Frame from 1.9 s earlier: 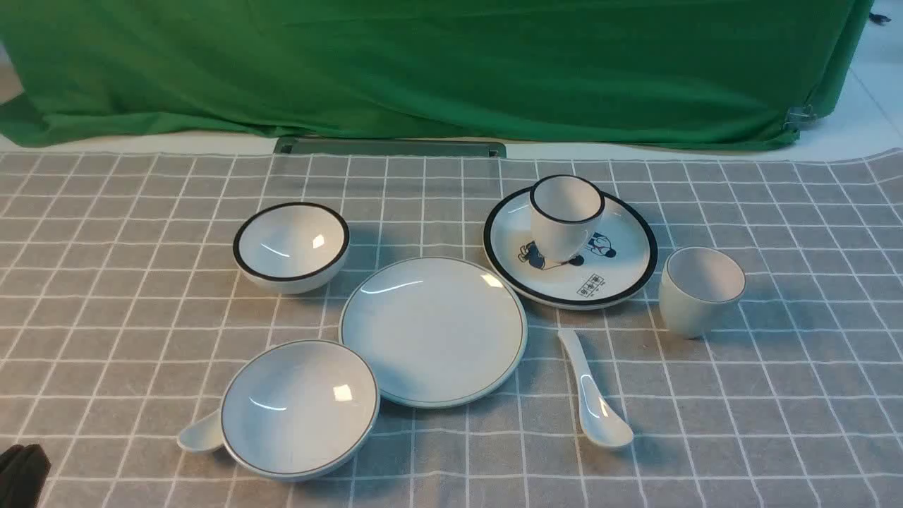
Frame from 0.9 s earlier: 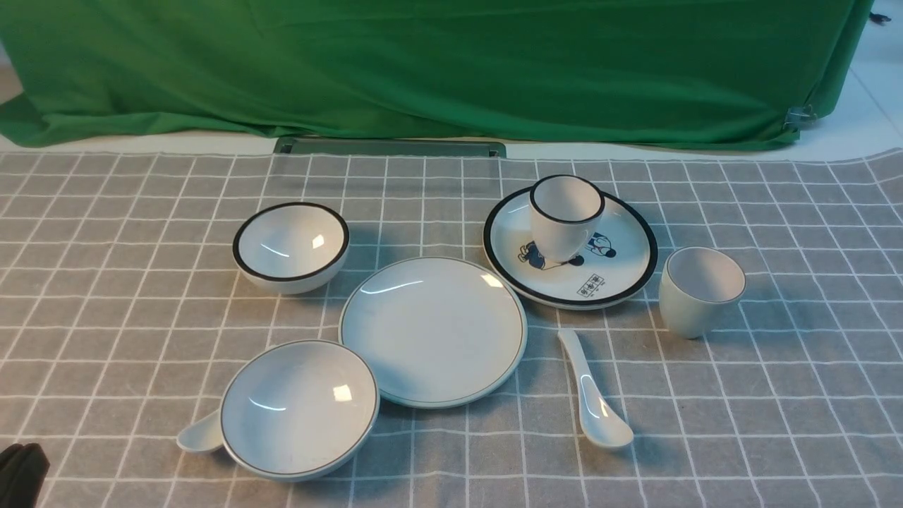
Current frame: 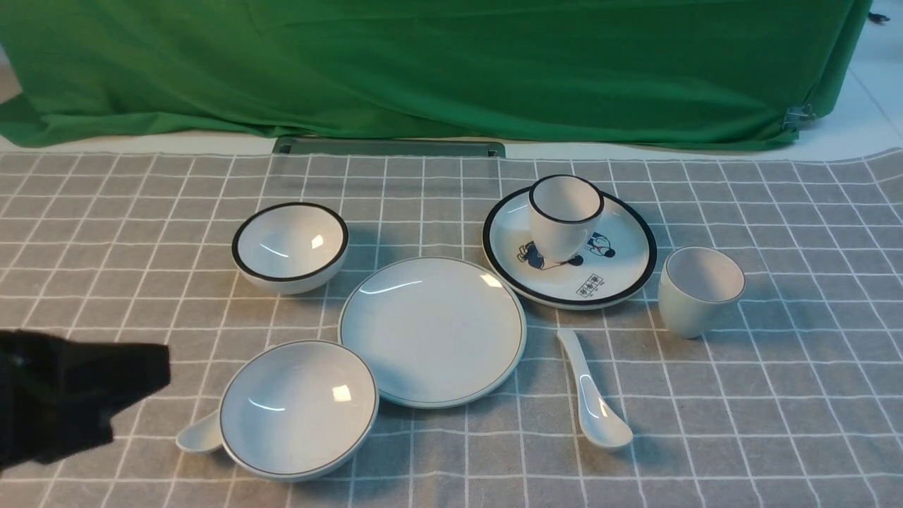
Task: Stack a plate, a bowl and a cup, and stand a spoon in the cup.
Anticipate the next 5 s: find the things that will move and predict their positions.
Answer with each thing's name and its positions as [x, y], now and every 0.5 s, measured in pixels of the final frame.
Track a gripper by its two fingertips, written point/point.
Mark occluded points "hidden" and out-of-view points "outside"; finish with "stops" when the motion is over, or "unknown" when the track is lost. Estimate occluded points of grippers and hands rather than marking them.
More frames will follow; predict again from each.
white bowl with thin rim: [299, 411] [299, 411] [299, 411] [299, 411] [299, 411] [289, 405] [373, 317] [418, 305] [439, 313] stops
plain white cup: [700, 291] [700, 291] [700, 291] [700, 291] [700, 291] [700, 291] [700, 291] [700, 291] [700, 291] [700, 291] [680, 297]
robot's left gripper: [154, 369]/[156, 369] [337, 423]/[339, 424] [315, 454]/[316, 455] [322, 485]/[325, 490] [312, 450]/[340, 497] [332, 457]/[338, 468] [424, 340]/[427, 343] [468, 346]/[470, 350] [461, 361]/[480, 393] [419, 231]/[423, 235] [206, 377]/[207, 379]
robot's right gripper: outside outside outside outside [880, 402]/[891, 394] [879, 401]/[890, 391] [879, 399]/[890, 390] [878, 400]/[890, 389] [843, 400]/[876, 374] [707, 280]/[740, 263] [641, 285]/[668, 271]

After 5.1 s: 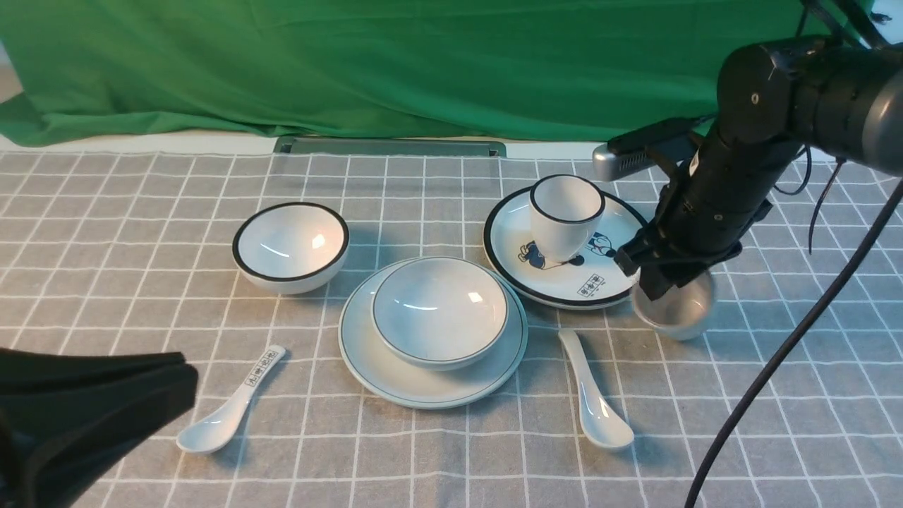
plain white cup: [674, 299] [683, 294] [694, 291] [696, 291] [635, 279] [531, 259] [491, 266] [465, 279] [440, 292] stops
robot's left gripper: [186, 380]/[186, 382] [170, 398]/[171, 399] [171, 401]/[172, 402] [171, 401]/[172, 402] [172, 405]/[173, 406] [169, 402]/[170, 404] [168, 401]/[169, 403] [170, 403]/[171, 405] [171, 427]/[172, 428] stops
robot's right gripper: [641, 281]/[668, 268] [663, 285]/[695, 271] [682, 274]/[720, 260] [645, 282]/[682, 268] [659, 303]/[666, 300] [511, 229]/[519, 223] [400, 284]/[407, 279] [407, 309]/[415, 303] [382, 256]/[429, 223] [558, 318]/[593, 296] [557, 345]/[595, 335]

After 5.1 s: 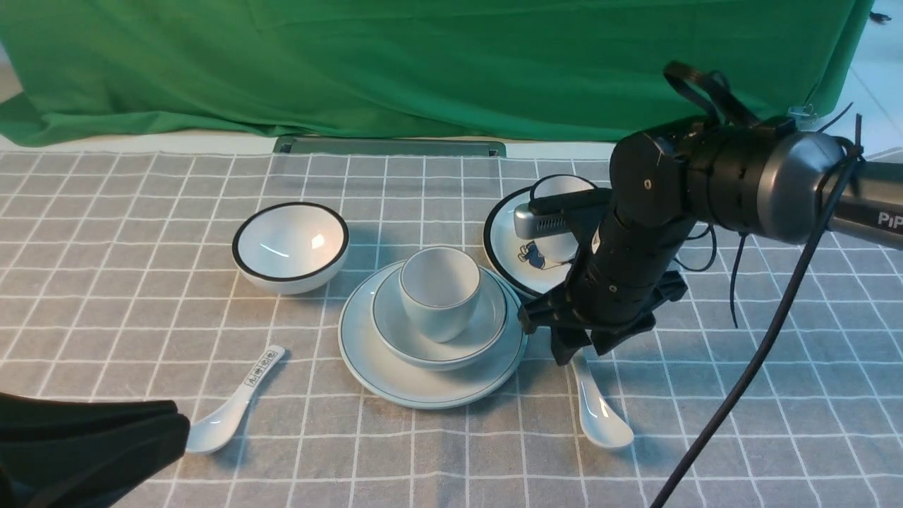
plain white spoon: [595, 395] [595, 395] [629, 412] [460, 244] [435, 220] [438, 244] [436, 254] stops
robot's left gripper: [171, 429]/[172, 430] [171, 429]/[172, 430] [171, 429]/[172, 431] [169, 431]/[170, 433] [167, 433]/[168, 434] [165, 431]/[166, 432] [114, 398]/[115, 399] [101, 441]/[103, 443] [172, 496]/[173, 498] stops
robot's right gripper: [550, 345]/[588, 335] [545, 358]/[581, 349] [573, 370]/[588, 364] [403, 147]/[421, 139] [430, 153]/[448, 147] [424, 208]/[444, 201] [433, 197]/[463, 186] [658, 395]/[669, 387] [679, 411]/[696, 399] outside outside

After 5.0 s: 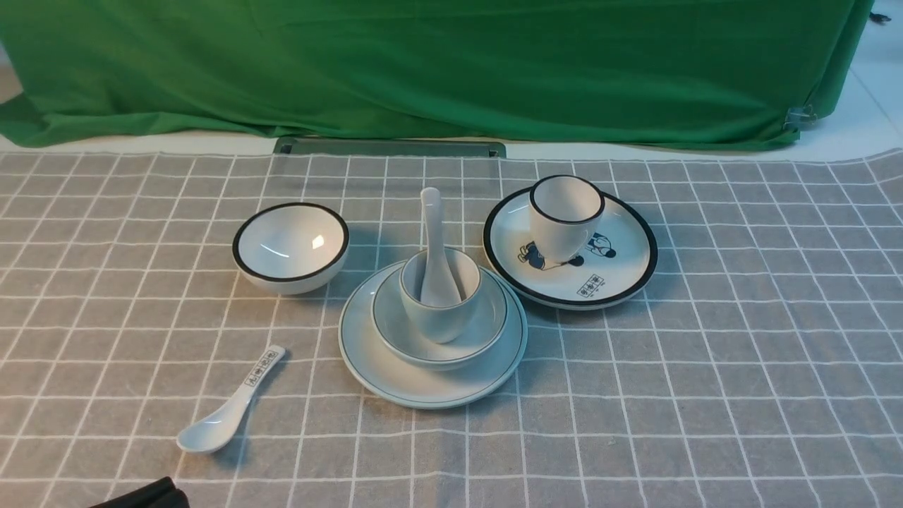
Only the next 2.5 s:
robot's left gripper: [176, 499]/[177, 501] [175, 499]/[177, 500] [172, 495]/[174, 497] [38, 447]/[41, 447] [52, 467]/[54, 468] [51, 467]/[54, 467]

